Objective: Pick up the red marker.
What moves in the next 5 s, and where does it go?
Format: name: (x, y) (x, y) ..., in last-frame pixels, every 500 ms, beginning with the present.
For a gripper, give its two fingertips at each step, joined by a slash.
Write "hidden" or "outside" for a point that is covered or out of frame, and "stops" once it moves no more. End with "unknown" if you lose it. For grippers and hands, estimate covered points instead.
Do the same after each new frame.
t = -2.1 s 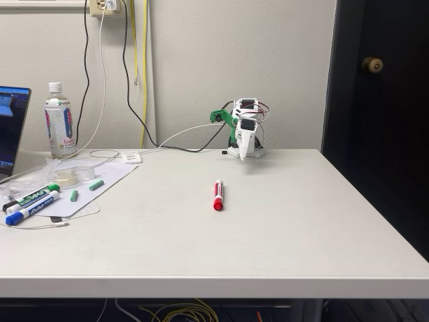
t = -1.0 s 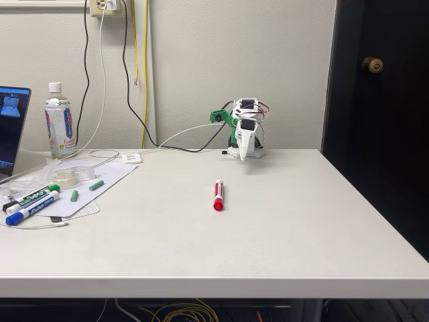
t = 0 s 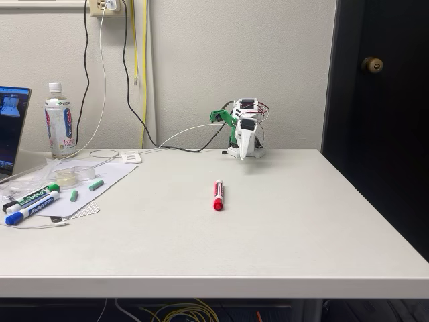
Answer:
white robot gripper: (242, 158)/(243, 160) (242, 151)/(243, 152) (242, 143)/(243, 145) (240, 140)/(241, 141) (232, 142)/(235, 142) (227, 150)/(229, 150) (223, 158)/(226, 158) (220, 164)/(223, 163) (218, 165)/(223, 164) (217, 165)/(225, 166) (217, 169)/(229, 170)

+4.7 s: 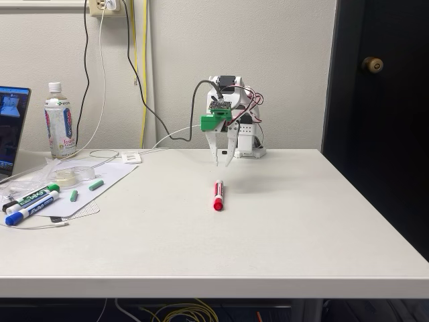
white robot gripper: (217, 166)/(226, 166) (217, 171)/(231, 172) (221, 172)/(237, 174) (213, 173)/(233, 175) (213, 180)/(235, 182) (213, 186)/(236, 189) (213, 191)/(237, 193) (213, 194)/(236, 197) (213, 197)/(235, 200) (214, 197)/(230, 199) (216, 196)/(224, 199)

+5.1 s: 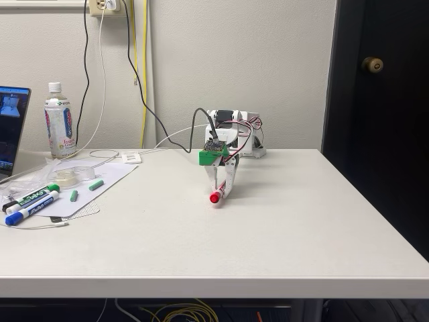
red marker: (219, 191) (221, 193) (220, 194) (222, 194) (225, 194) (225, 195) (222, 195) (220, 195) (225, 191) (237, 182) (243, 188)
white robot gripper: (216, 196)/(224, 199) (216, 196)/(225, 199) (214, 196)/(233, 200) (214, 198)/(233, 201) (214, 200)/(232, 203) (214, 201)/(231, 204) (214, 201)/(227, 203) (214, 201)/(224, 203) (218, 194)/(227, 196) (227, 178)/(234, 179) (237, 154)/(241, 154)

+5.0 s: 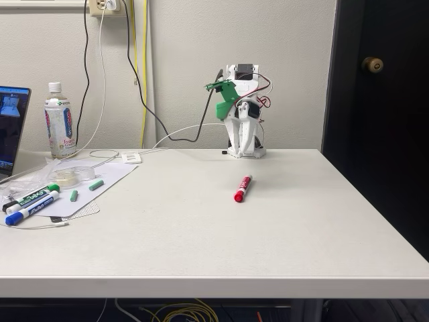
red marker: (243, 188) (230, 187) (239, 188) (236, 188) (233, 187) (239, 188) (238, 188) (234, 187) (234, 187) (233, 187) (232, 182)
white robot gripper: (237, 154)/(241, 154) (236, 158)/(242, 158) (234, 175)/(241, 174) (233, 178)/(248, 179) (232, 181)/(254, 184) (224, 180)/(248, 183) (225, 184)/(247, 184) (227, 189)/(247, 188) (227, 192)/(243, 192) (226, 193)/(239, 194) (226, 193)/(235, 193)

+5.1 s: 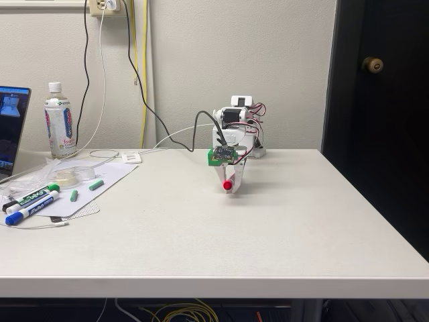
red marker: (231, 180) (232, 184) (227, 184) (220, 183) (227, 184) (227, 184) (224, 184) (219, 183) (218, 183) (220, 179) (232, 159)
white robot gripper: (227, 193)/(234, 193) (225, 193)/(237, 194) (221, 179)/(243, 180) (219, 174)/(241, 174) (211, 174)/(233, 176) (212, 179)/(232, 181) (213, 185)/(230, 186) (214, 186)/(226, 187) (214, 186)/(223, 187) (217, 181)/(226, 182) (230, 159)/(238, 161)

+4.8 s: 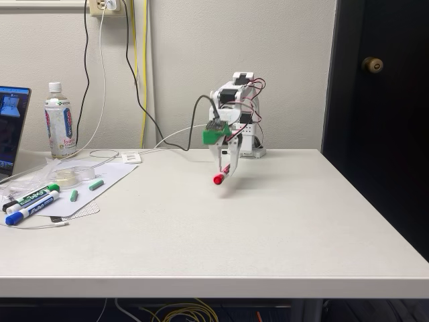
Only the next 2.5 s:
red marker: (223, 174) (245, 138) (267, 101) (265, 85) (263, 70) (262, 70)
white robot gripper: (221, 174)/(230, 176) (244, 136)/(249, 139) (267, 98)/(269, 103) (265, 82)/(265, 85) (262, 69)/(263, 68) (261, 72)/(262, 67)

